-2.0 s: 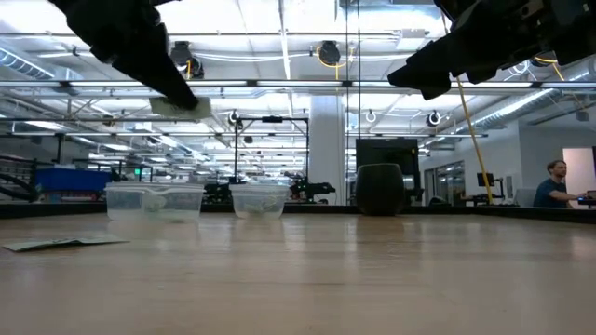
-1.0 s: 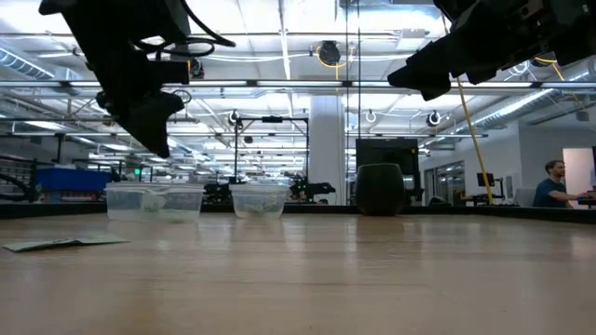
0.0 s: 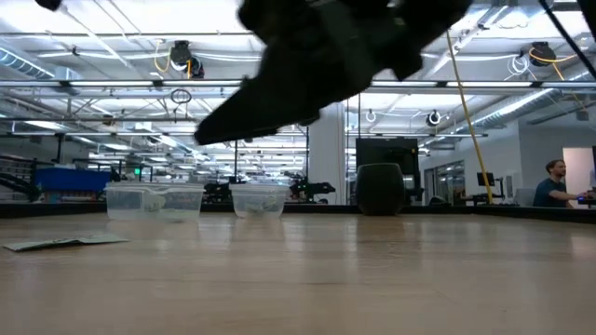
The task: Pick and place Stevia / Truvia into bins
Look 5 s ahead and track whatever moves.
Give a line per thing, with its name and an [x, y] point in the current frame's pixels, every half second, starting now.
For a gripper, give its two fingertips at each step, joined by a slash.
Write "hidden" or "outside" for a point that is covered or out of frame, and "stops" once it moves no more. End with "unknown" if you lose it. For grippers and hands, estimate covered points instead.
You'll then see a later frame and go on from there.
white printed sweetener packet: [65, 244] [65, 244] [57, 236] [85, 207] [148, 185] [217, 176] [259, 182] [260, 205] stops
robot's left gripper: outside outside outside outside outside outside outside outside [44, 87]/outside outside outside
robot's right gripper: [207, 150]/[203, 155] [117, 227]/[122, 219] [104, 276]/[113, 264] [122, 247]/[125, 245] [192, 182]/[193, 181] [253, 163]/[254, 162] [272, 180]/[275, 179] [257, 151]/[259, 157] [295, 29]/[275, 58] [364, 43]/[343, 64] [357, 30]/[339, 51]

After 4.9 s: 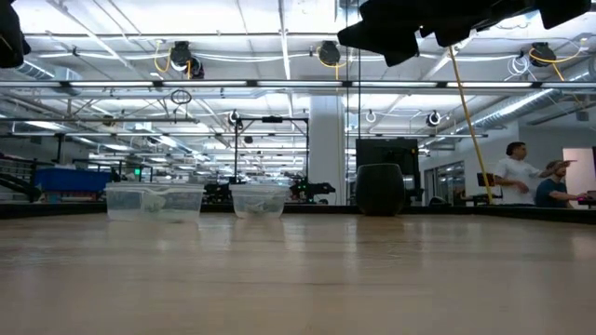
pale green sweetener packet: hidden hidden hidden hidden [9, 162] [94, 141] [157, 142] [155, 185] [155, 203] stops
robot's left gripper: outside outside outside outside outside [154, 95]/[154, 95] [165, 142]/[166, 142] [189, 142]/[193, 143] [229, 42]/[227, 36] outside outside
robot's right gripper: [358, 35]/[340, 55] [355, 25]/[338, 47] [352, 26]/[335, 48] [352, 26]/[335, 48] [352, 26]/[335, 48] [352, 26]/[335, 48] [352, 26]/[336, 48] [352, 28]/[336, 50] [356, 43]/[352, 48] [436, 3]/[436, 3] [509, 12]/[509, 12]

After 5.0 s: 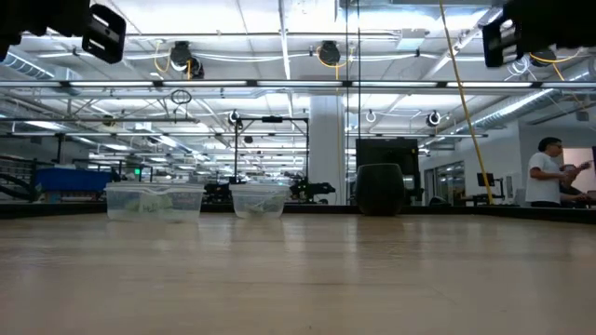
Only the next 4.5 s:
robot's left gripper: outside outside [111, 5]/outside [119, 48]/[111, 42] [110, 22]/[101, 15] [123, 58]/[118, 52] [117, 54]/[110, 48] stops
robot's right gripper: [509, 12]/[509, 12] [487, 62]/[487, 62] [472, 78]/[472, 78] [469, 103]/[469, 103] [455, 119]/[455, 119] [466, 108]/[466, 108] stops

